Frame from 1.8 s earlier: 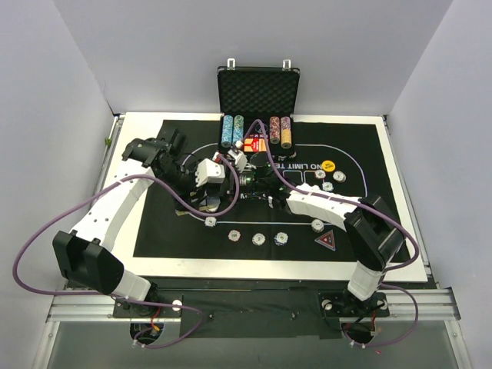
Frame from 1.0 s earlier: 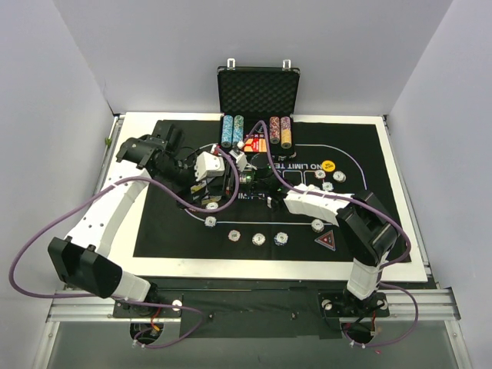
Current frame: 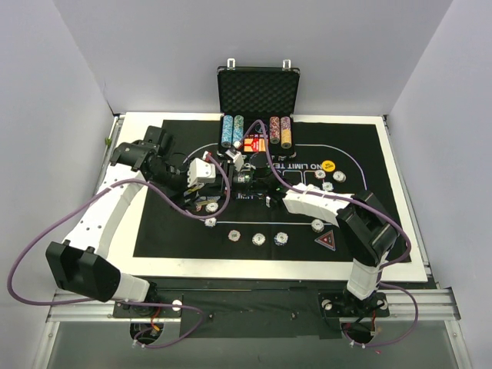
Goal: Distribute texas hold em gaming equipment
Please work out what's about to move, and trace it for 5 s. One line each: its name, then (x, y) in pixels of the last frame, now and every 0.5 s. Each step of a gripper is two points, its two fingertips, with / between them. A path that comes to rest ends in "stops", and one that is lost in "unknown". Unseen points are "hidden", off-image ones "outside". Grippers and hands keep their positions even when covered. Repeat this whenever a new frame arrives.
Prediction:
blue-backed playing card: hidden hidden hidden (206, 204) (207, 203) (210, 202) (216, 200) (222, 196) (231, 180) (220, 172) hidden
robot's left gripper: (196, 188)/(197, 209) (196, 191)/(196, 212) (193, 192)/(193, 213) (193, 201)/(193, 221) (193, 199)/(194, 220) (193, 199)/(194, 220) (194, 200)/(195, 221) stops
robot's right gripper: (198, 197)/(199, 198) (195, 192)/(199, 199) (210, 197)/(217, 202) (209, 200)/(216, 204) (211, 203)/(214, 205) (216, 203)/(219, 204) (224, 200)/(226, 201) (232, 193)/(232, 193) (246, 176)/(246, 176) (228, 168)/(228, 168) (212, 177)/(212, 177)

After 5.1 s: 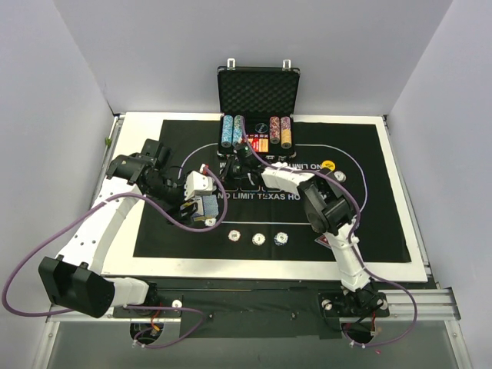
blue-backed playing card: (206, 207) (206, 207) (205, 207) (206, 207) (207, 206) (210, 205) (214, 203) (214, 203) (217, 201) (230, 190) (287, 170)
robot's right gripper: (214, 185)/(214, 185) (213, 186)/(220, 189) (228, 176)/(241, 184) (211, 200)/(225, 205) (209, 204)/(219, 207) (218, 201)/(223, 203) (225, 197)/(228, 199) (220, 200)/(227, 204) (221, 201)/(221, 201) (238, 187)/(238, 187) (298, 158)/(298, 158)

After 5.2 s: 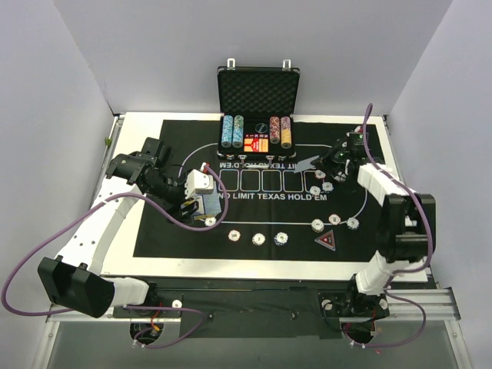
blue-backed playing card: (307, 164) (307, 165) (300, 174) (296, 178) (296, 178) hidden hidden hidden hidden hidden hidden
blue-backed playing card: (208, 204) (208, 203) (208, 203) (208, 203) (208, 203) (209, 203) (210, 202) (214, 200) stops
robot's right gripper: (311, 163)/(311, 163) (313, 165)/(313, 165) (303, 181)/(304, 182) (303, 170)/(313, 176) (225, 183)/(239, 187) (209, 201)/(222, 204) (211, 203)/(217, 205) (219, 202)/(223, 203) (231, 195)/(231, 195) (234, 187)/(240, 192) (221, 203)/(222, 203)

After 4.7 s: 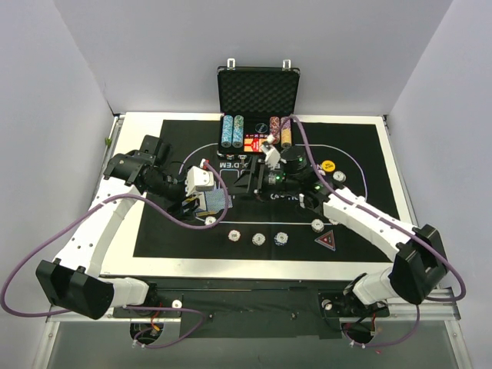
blue-backed playing card: (218, 199) (216, 198) (246, 187) (263, 194) (251, 192) (238, 189) (232, 189) (230, 192) (229, 197) (225, 196) (222, 195)
robot's right gripper: (226, 194)/(233, 198) (224, 200)/(224, 200) (258, 188)/(258, 188) (273, 194)/(273, 194) (267, 184)/(267, 184) (247, 191)/(247, 191) (241, 194)/(241, 194) (238, 193)/(238, 193) (239, 198)/(239, 198) (234, 196)/(234, 196) (231, 198)/(231, 198)

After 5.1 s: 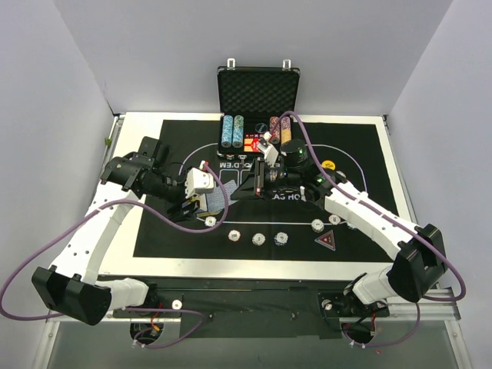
blue-backed playing card: (222, 195) (224, 198) (227, 201) (229, 204) (239, 200) (267, 197) (287, 208) (297, 221) (295, 230) stops
robot's right gripper: (232, 198)/(232, 198) (234, 205)/(236, 206) (238, 207)/(239, 207) (241, 210)/(241, 210) (250, 206)/(250, 206) (277, 200)/(277, 200) (295, 213)/(295, 213) (306, 230)/(306, 230) (301, 226)/(310, 230) (265, 187)/(274, 194) (224, 192)/(233, 199)

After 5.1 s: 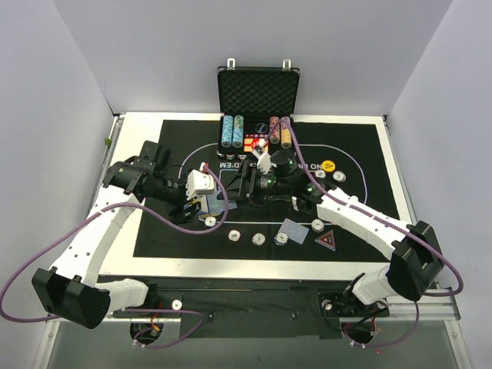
blue-backed playing card: (221, 201) (225, 200) (231, 193) (238, 173) (216, 174) hidden hidden hidden hidden hidden hidden
robot's right gripper: (220, 198)/(228, 203) (224, 201)/(225, 202) (240, 192)/(240, 192) (243, 172)/(243, 172) (210, 182)/(210, 182) (213, 185)/(216, 186) (221, 187)/(234, 192) (239, 171)/(252, 179) (221, 194)/(234, 199) (216, 201)/(221, 203) (223, 199)/(224, 199)

